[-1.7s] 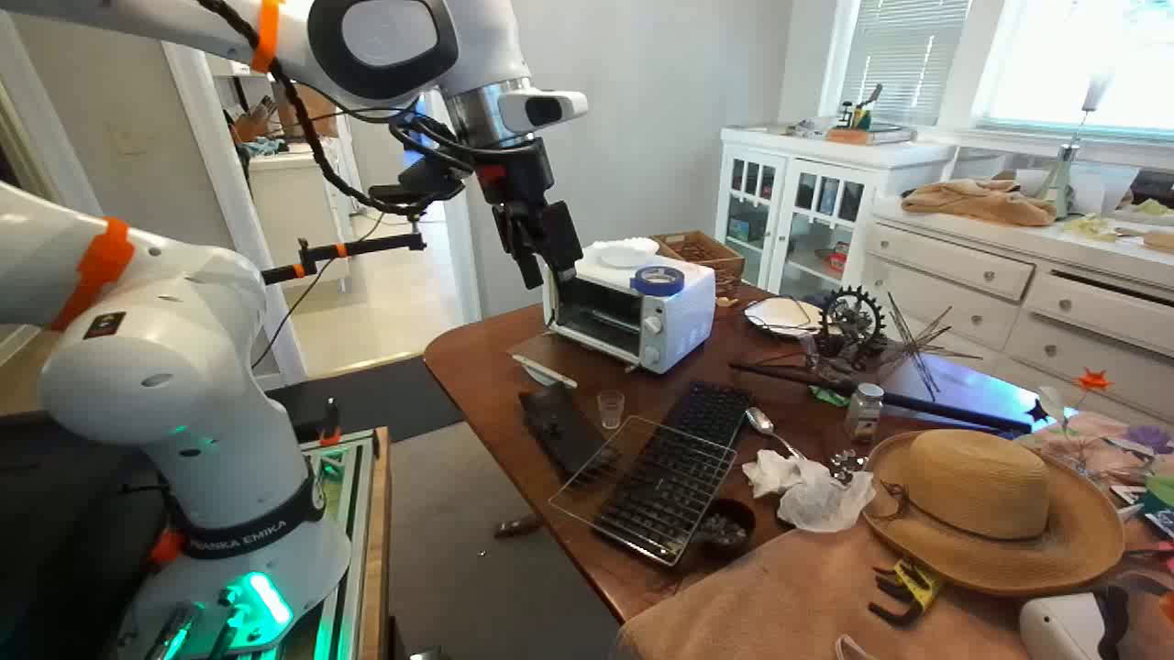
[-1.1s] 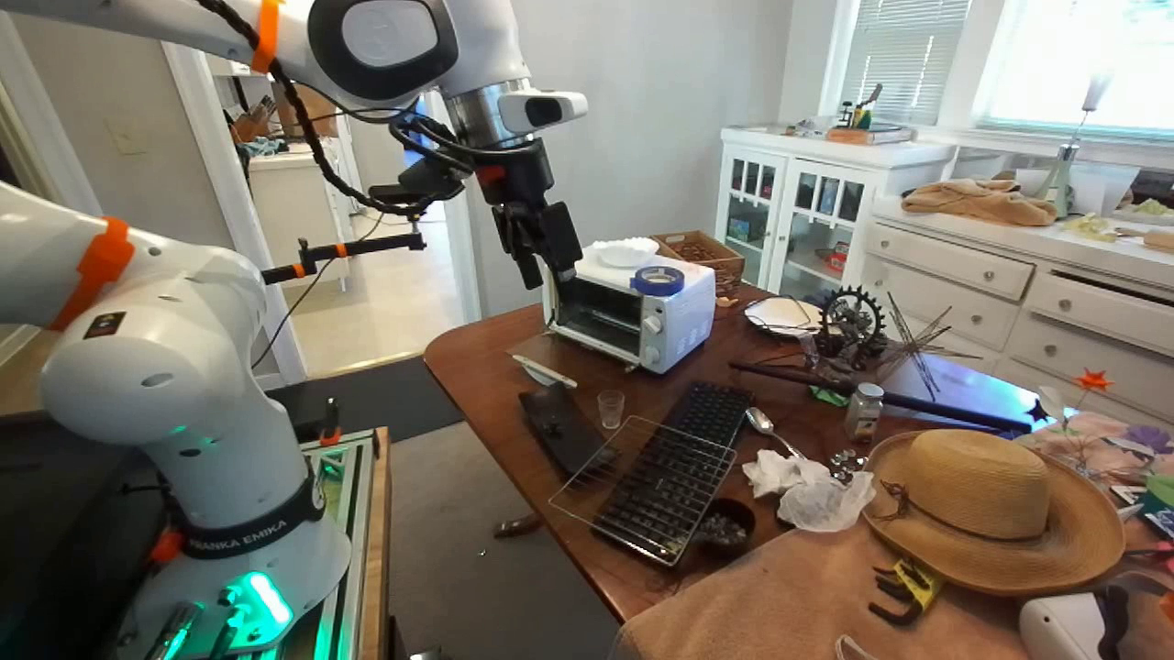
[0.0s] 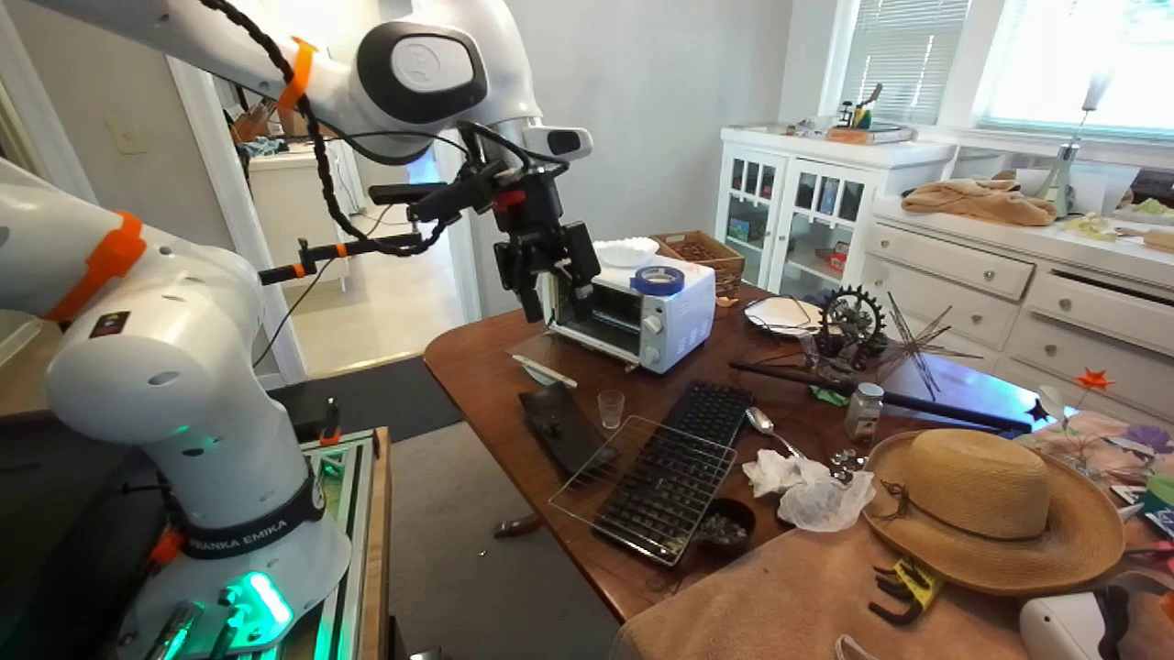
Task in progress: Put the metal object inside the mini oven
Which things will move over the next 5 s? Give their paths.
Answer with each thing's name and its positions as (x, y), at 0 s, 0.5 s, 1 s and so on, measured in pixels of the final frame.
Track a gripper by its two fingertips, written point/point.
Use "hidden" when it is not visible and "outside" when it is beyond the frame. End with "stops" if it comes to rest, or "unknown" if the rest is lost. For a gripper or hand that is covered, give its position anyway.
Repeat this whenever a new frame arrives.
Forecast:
gripper: (586, 319)/(540, 322) (603, 366)/(551, 367) (605, 368)/(552, 369) (601, 431)/(551, 419) (592, 466)/(547, 447) (604, 465)/(560, 448) (604, 464)/(559, 448) (599, 462)/(556, 445) (592, 471)/(549, 456) (605, 463)/(559, 455) (606, 462)/(561, 455)

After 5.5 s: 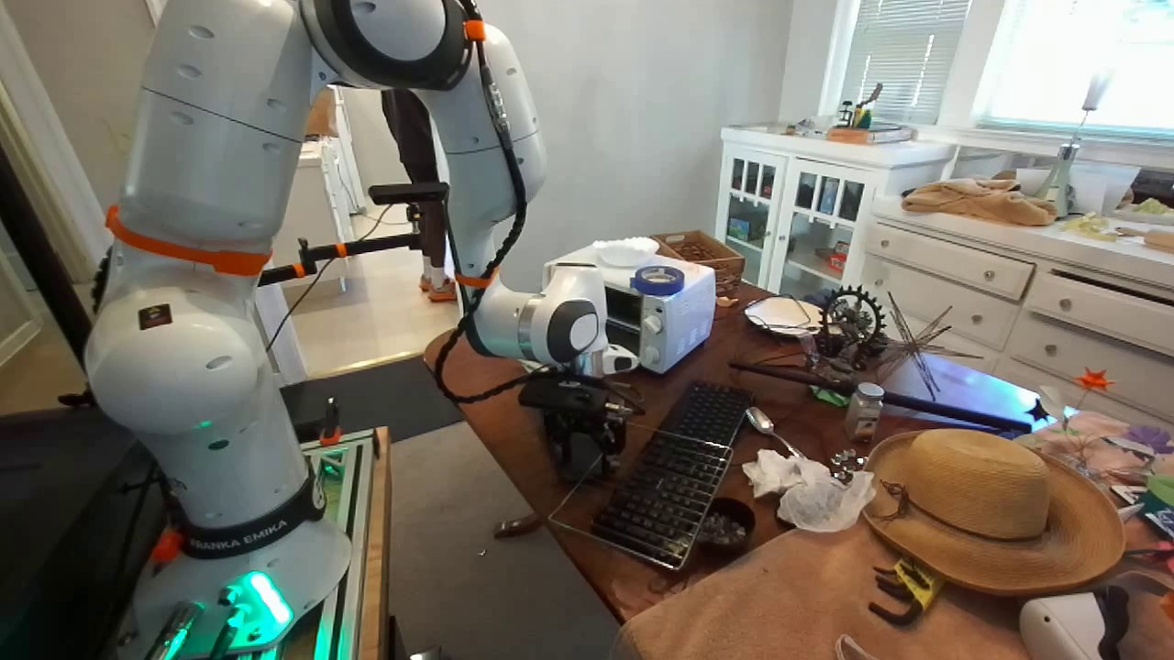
metal wire rack: (644, 493) (644, 492) (643, 485) (639, 482) (634, 478) (625, 477) (617, 479) (624, 479) (640, 489) (638, 484) (637, 478)
black rectangular tray: (576, 434) (573, 433) (567, 434) (566, 434) (566, 434) (565, 436) (565, 438) (565, 438) (563, 437) (558, 440) (554, 444)
gripper: (605, 470)/(569, 463) (605, 465)/(570, 457) (606, 453)/(570, 447) (599, 454)/(583, 451) (590, 452)/(588, 451) (577, 450)/(575, 449) (574, 433)/(571, 433) (577, 441)/(575, 441) (591, 460)/(588, 459) (600, 447)/(579, 445) (603, 438)/(561, 435)

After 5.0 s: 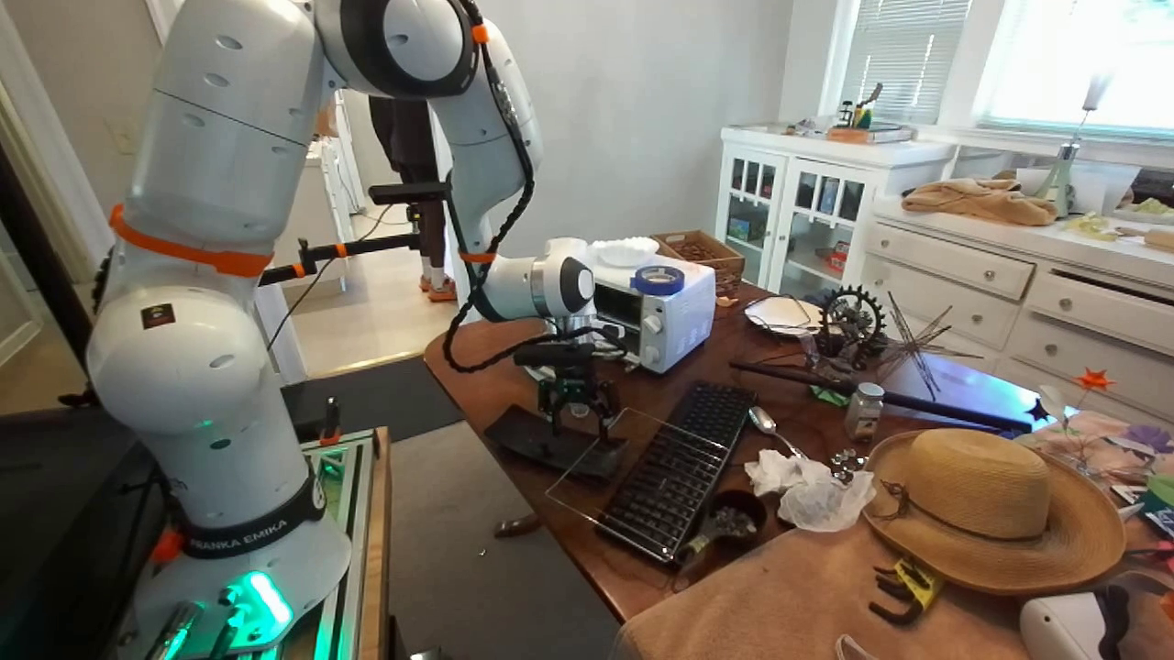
gripper: (603, 438)/(561, 435) (595, 437)/(557, 434) (599, 442)/(568, 432) (595, 441)/(573, 417) (596, 437)/(579, 409) (600, 445)/(600, 409) (588, 441)/(606, 405) (580, 447)/(599, 412) (584, 454)/(604, 420) (583, 458)/(608, 425) (583, 463)/(608, 430)

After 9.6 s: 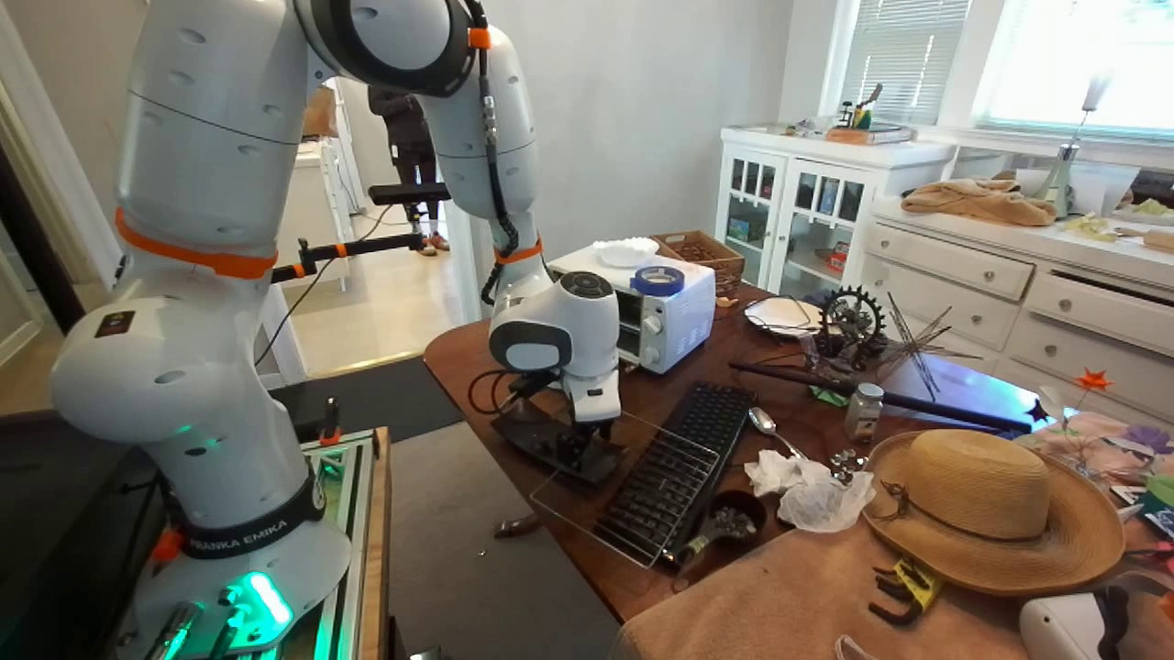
metal wire rack: (626, 484) (626, 486) (625, 484) (624, 482) (642, 465) (662, 446) (670, 418) (636, 393) (614, 381) stops
gripper: (577, 468)/(603, 438) (583, 469)/(604, 445) (584, 469)/(604, 446) (580, 466)/(597, 442) (597, 459)/(611, 434) (617, 436)/(627, 411) (623, 415)/(629, 390) (598, 392)/(599, 369) (574, 386)/(571, 365) stops

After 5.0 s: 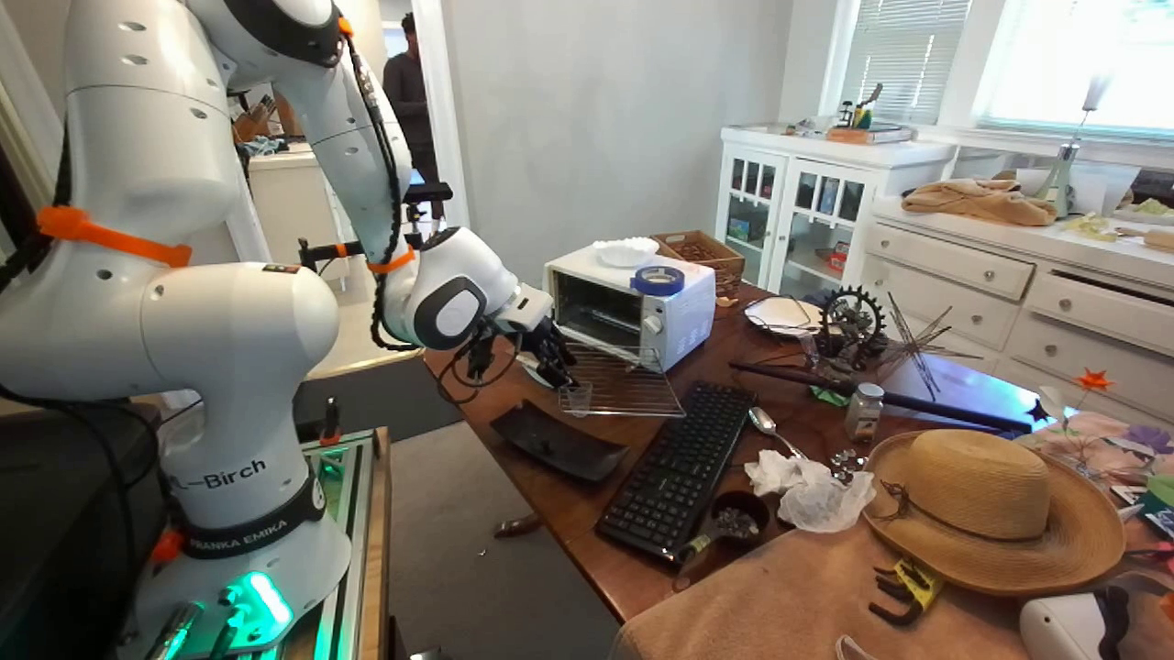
metal wire rack: (614, 381) (595, 368) (580, 357) (573, 352) (566, 347) stops
gripper: (573, 387)/(571, 365) (556, 380)/(551, 360) (540, 364)/(532, 347) (544, 355)/(531, 341) stops

